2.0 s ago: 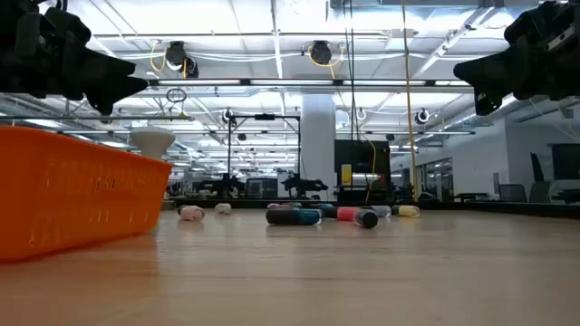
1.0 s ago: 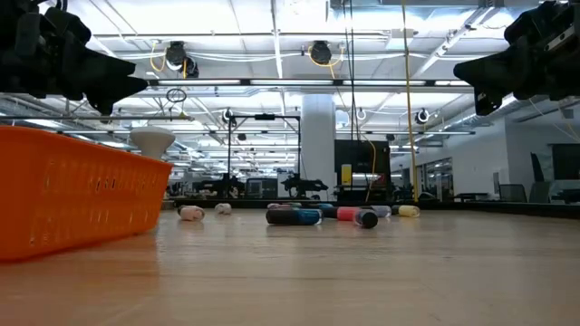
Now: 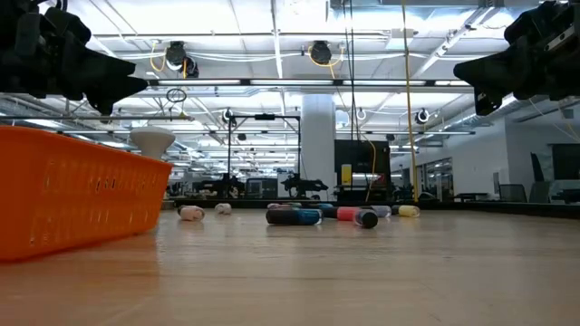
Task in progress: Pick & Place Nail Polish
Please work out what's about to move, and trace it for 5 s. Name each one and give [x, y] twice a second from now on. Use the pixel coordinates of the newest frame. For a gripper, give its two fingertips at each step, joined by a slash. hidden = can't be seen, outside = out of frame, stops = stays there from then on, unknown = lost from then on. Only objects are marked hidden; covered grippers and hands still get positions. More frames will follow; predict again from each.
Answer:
robot's right gripper: [455, 89]/[455, 89] [455, 89]/[455, 89] [455, 89]/[455, 89] [455, 88]/[455, 88] [442, 105]/[442, 105] [430, 73]/[430, 73] [379, 122]/[392, 129] [393, 197]/[411, 197] [389, 217]/[408, 215] [394, 217]/[405, 215] [395, 214]/[398, 213]

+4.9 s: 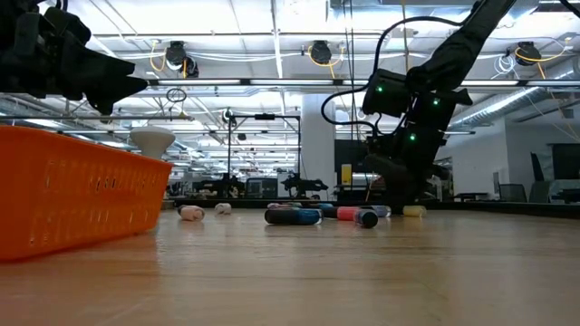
yellow nail polish bottle: [410, 211] [381, 157] [352, 80] [321, 41] [285, 56] [275, 53] [278, 47] [278, 47] [249, 45] [111, 65] hidden
robot's left gripper: [149, 84]/[136, 70] [149, 84]/[136, 70] [149, 79]/[137, 65] [149, 73]/[135, 48] [178, 78]/[163, 57] [275, 70]/[271, 46] [298, 56]/[301, 32] [298, 46]/[298, 35] [293, 36]/[292, 29] [134, 78]/[120, 63] [60, 202]/[40, 194]
robot's right gripper: [399, 216]/[402, 216] [359, 148]/[361, 149] [319, 44]/[318, 50] [302, 16]/[300, 22] [268, 37]/[267, 42] [261, 32]/[261, 36] [261, 14]/[261, 20] [262, 12]/[261, 18] outside/[273, 12] outside/[325, 16] [332, 2]/[328, 21]

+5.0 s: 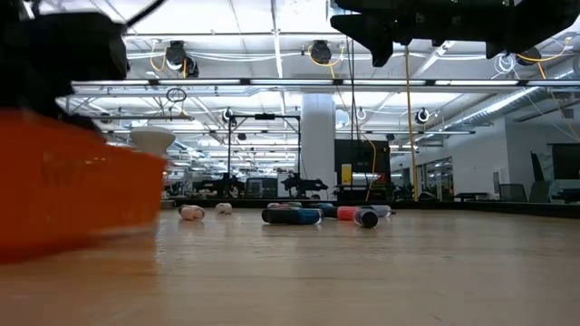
lavender nail polish bottle: [376, 211] [376, 211] [376, 211] [376, 211] [376, 211] [376, 211] [376, 211] [382, 211] [374, 183] [330, 110] [319, 57]
robot's left gripper: [60, 202]/[40, 194] [90, 195]/[60, 166] [183, 65]/[163, 26] [198, 37]/[196, 14] [207, 64]/[209, 48] [208, 66]/[210, 50] [209, 66]/[211, 50] [209, 66]/[212, 51] [209, 66]/[212, 50] [216, 72]/[221, 54] [271, 52]/[280, 34]
robot's right gripper: [332, 2]/[328, 21] [332, 3]/[328, 22] [342, 97]/[343, 106] [367, 179]/[364, 183] [361, 173]/[360, 169] [367, 196]/[364, 194] [362, 217]/[357, 213] [377, 221]/[374, 219] [369, 204]/[368, 203] [309, 93]/[309, 95] [295, 4]/[294, 8]

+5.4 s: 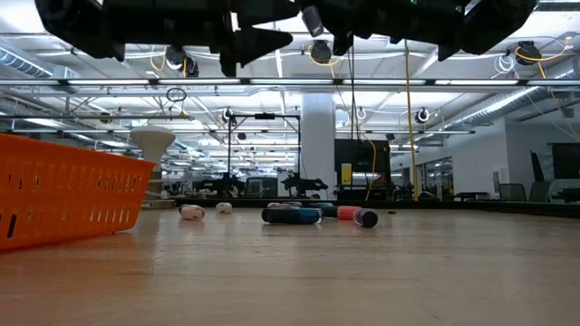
lavender nail polish bottle: [310, 14] [312, 16] [312, 17] [299, 16] [287, 14] [241, 36] [166, 49] [139, 18] hidden [41, 41] hidden
robot's left gripper: [294, 36]/[298, 9] [326, 23]/outside [325, 27]/[334, 4] [328, 18]/[331, 10] [323, 17]/[326, 9] [248, 60]/[248, 58] [160, 115]/[158, 107] outside outside [35, 74]/[6, 54] [57, 153]/[33, 141]
robot's right gripper: outside outside outside outside outside [352, 30]/[350, 49] [362, 55]/[362, 71] stops

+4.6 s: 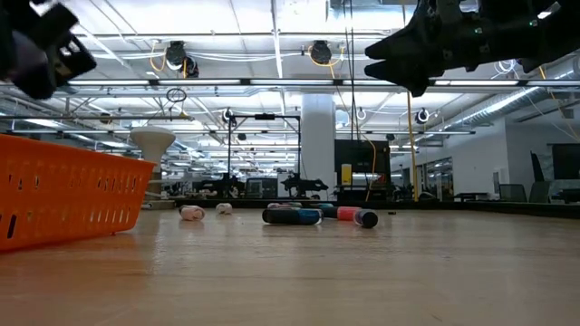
purple nail polish bottle: [365, 218] [365, 218] [365, 218] [365, 218] [374, 218] [382, 217] [378, 217] [372, 217] [350, 153] [330, 94] [327, 88]
robot's left gripper: [37, 96]/[7, 77] [62, 154]/[38, 142] [119, 49]/[96, 23] [183, 12]/outside [198, 37]/[200, 26] [199, 41]/[202, 31] [200, 41]/[202, 31] [199, 40]/[201, 30] [206, 35]/[209, 20] [270, 81]/[283, 53] [310, 96]/[323, 56]
robot's right gripper: [363, 53]/[363, 69] [363, 53]/[363, 69] [360, 70]/[360, 87] [353, 183]/[350, 184] [388, 213]/[376, 214] [402, 178]/[396, 180] [390, 225]/[389, 221] [395, 232]/[394, 231] [363, 157]/[363, 156] [337, 103]/[338, 101] [334, 97]/[335, 96]

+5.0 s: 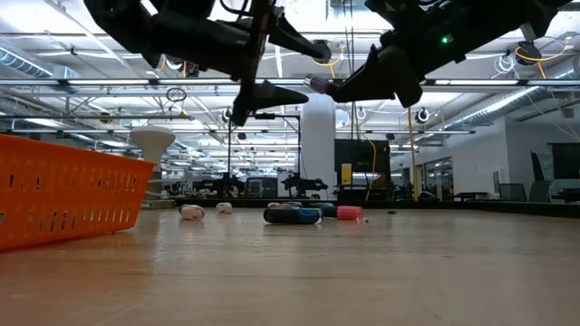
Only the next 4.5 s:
purple nail polish bottle: [327, 88] [327, 88] [327, 87] [327, 88] [314, 67] hidden hidden [30, 45] hidden hidden
robot's left gripper: [310, 96]/[323, 56] [334, 96]/[346, 54] [338, 92]/[347, 58] [338, 90]/[340, 82] [315, 55]/[316, 48] outside outside [23, 89]/[12, 79] [43, 128]/[25, 112] [82, 105]/[63, 88]
robot's right gripper: [334, 97]/[335, 96] [333, 98]/[335, 96] [333, 99]/[334, 97] [333, 99]/[335, 97] [357, 79]/[362, 82] [383, 84]/[388, 90] [378, 82]/[384, 89] [378, 82]/[384, 89] [379, 83]/[384, 90] [374, 94]/[379, 100]

